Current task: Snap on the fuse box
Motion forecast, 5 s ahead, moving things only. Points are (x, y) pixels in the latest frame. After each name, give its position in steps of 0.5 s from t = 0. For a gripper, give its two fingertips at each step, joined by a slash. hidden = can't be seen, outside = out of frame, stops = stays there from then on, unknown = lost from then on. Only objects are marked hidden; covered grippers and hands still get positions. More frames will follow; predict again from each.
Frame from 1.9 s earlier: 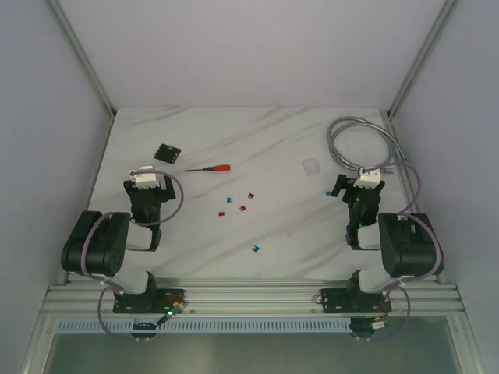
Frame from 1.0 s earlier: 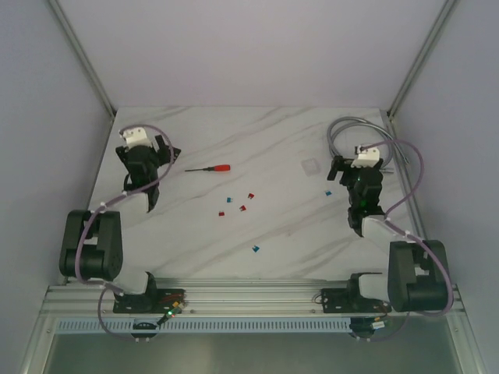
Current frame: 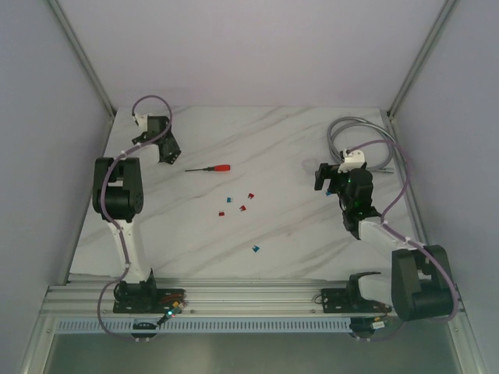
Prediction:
black fuse box: (168, 153) (161, 159) (163, 175) (187, 208) (221, 214) (229, 221) (229, 224) stops
red blade fuse: (221, 213) (221, 213) (221, 213) (221, 213) (236, 212) (247, 211) (249, 211) (249, 211) (249, 211) (249, 211) hidden
robot's left gripper: (150, 158)/(170, 149) (150, 165)/(164, 158) (154, 179)/(167, 173) (176, 215)/(191, 211) (209, 218)/(224, 216) (221, 221)/(236, 220) (214, 228)/(239, 225) (198, 221)/(222, 215) (193, 224)/(217, 218) (194, 228)/(217, 222) (193, 228)/(216, 222)
robot's right gripper: (317, 172)/(342, 170) (317, 172)/(342, 171) (313, 174)/(338, 172) (307, 180)/(331, 177) (303, 187)/(327, 183) (288, 199)/(310, 192) (265, 225)/(281, 212) (251, 257)/(255, 250) (250, 247)/(252, 243) (256, 234)/(263, 228) (252, 244)/(264, 238)

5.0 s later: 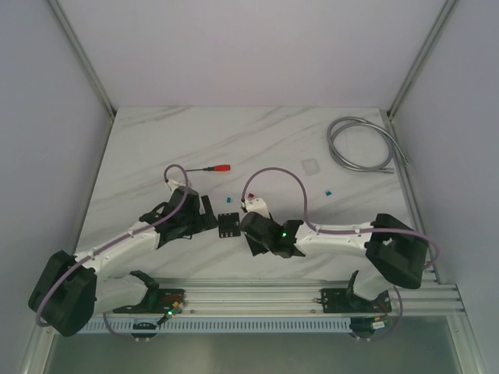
black fuse box: (229, 225) (229, 225) (229, 225) (229, 225) (231, 226) (238, 227) (257, 234) (262, 235) stops
robot's left gripper: (193, 229)/(216, 222) (191, 231)/(213, 223) (192, 231)/(214, 222) (195, 230)/(217, 222) (206, 226)/(225, 219) (226, 227)/(235, 224) (246, 234)/(254, 232) (249, 234)/(261, 227) (250, 206)/(257, 205) (252, 209)/(257, 208) (255, 209)/(258, 208)
robot's right gripper: (253, 245)/(265, 239) (255, 244)/(263, 241) (256, 247)/(263, 244) (256, 246)/(261, 244) (269, 241)/(274, 240) (274, 236)/(280, 235) (280, 232)/(285, 230) (277, 222)/(281, 220) (263, 214)/(267, 210) (257, 212)/(261, 207) (255, 213)/(259, 208)

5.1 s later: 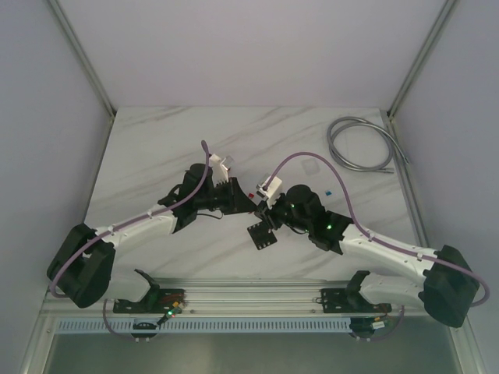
blue blade fuse: hidden hidden (249, 195) (239, 190) (239, 186) (241, 187) (243, 188) (244, 189) (251, 200) (252, 220) hidden
robot's left gripper: (256, 208)/(258, 208) (256, 205)/(256, 205) (246, 191)/(246, 191) (237, 186)/(237, 186) (238, 183)/(238, 183) (240, 184)/(240, 184) (243, 182)/(243, 182) (242, 186)/(242, 185) (224, 195)/(231, 192) (202, 210)/(221, 204) (190, 213)/(211, 207)
robot's right gripper: (254, 212)/(258, 207) (250, 211)/(256, 202) (248, 202)/(260, 193) (245, 192)/(250, 188) (241, 191)/(243, 189) (242, 189)/(242, 187) (242, 188)/(242, 187) (243, 191)/(244, 191) (255, 206)/(256, 206) (253, 221)/(254, 221) (252, 229)/(253, 228)

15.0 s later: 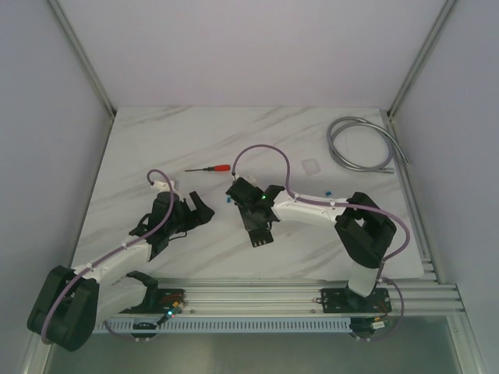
robot's right gripper: (251, 228)/(252, 228) (250, 227)/(251, 226) (248, 214)/(261, 210) (307, 194)/(327, 196) (318, 190)/(336, 191) (318, 193)/(333, 193) (317, 192)/(328, 192) (314, 196)/(322, 195) (307, 201)/(316, 200) (309, 201)/(320, 199) (312, 202)/(322, 199)

